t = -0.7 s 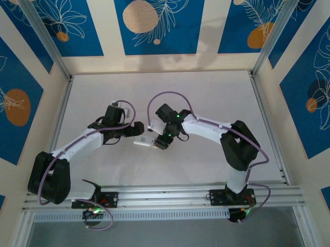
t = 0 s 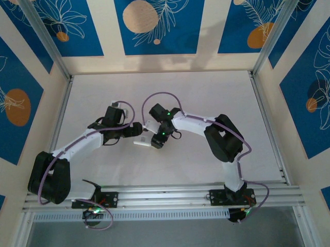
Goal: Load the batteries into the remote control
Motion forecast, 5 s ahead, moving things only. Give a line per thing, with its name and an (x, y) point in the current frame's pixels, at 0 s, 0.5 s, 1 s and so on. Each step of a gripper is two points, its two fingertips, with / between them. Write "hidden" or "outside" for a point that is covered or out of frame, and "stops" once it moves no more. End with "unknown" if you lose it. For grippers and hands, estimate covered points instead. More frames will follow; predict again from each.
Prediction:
robot's left gripper: (124, 132)/(140, 130) (125, 132)/(141, 130) (126, 132)/(142, 130) (127, 137)/(141, 135) (127, 138)/(141, 135) (130, 140)/(141, 138) (130, 140)/(141, 138) (131, 140)/(141, 138) (132, 140)/(140, 138) (133, 140)/(141, 137) (122, 136)/(135, 127)
robot's right gripper: (156, 145)/(159, 137) (156, 147)/(160, 138) (155, 142)/(162, 134) (159, 141)/(167, 141) (158, 142)/(166, 143) (157, 142)/(165, 143) (155, 143)/(161, 143) (154, 148)/(159, 148) (152, 148)/(157, 148) (150, 146)/(157, 146) (149, 144)/(160, 135)

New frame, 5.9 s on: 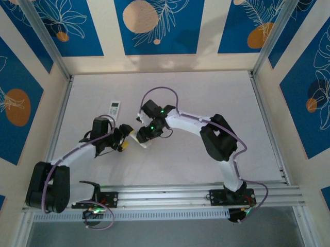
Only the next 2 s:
white remote control: (141, 138) (136, 128) (130, 118) (130, 114) (133, 113)
robot's left gripper: (128, 142)/(133, 131) (130, 135)/(131, 133) (123, 114)/(126, 114) (130, 107)/(133, 108) (125, 106)/(143, 106)
robot's right gripper: (140, 141)/(147, 138) (131, 140)/(140, 139) (158, 123)/(168, 125) (168, 128)/(178, 130) (205, 114)/(220, 117)

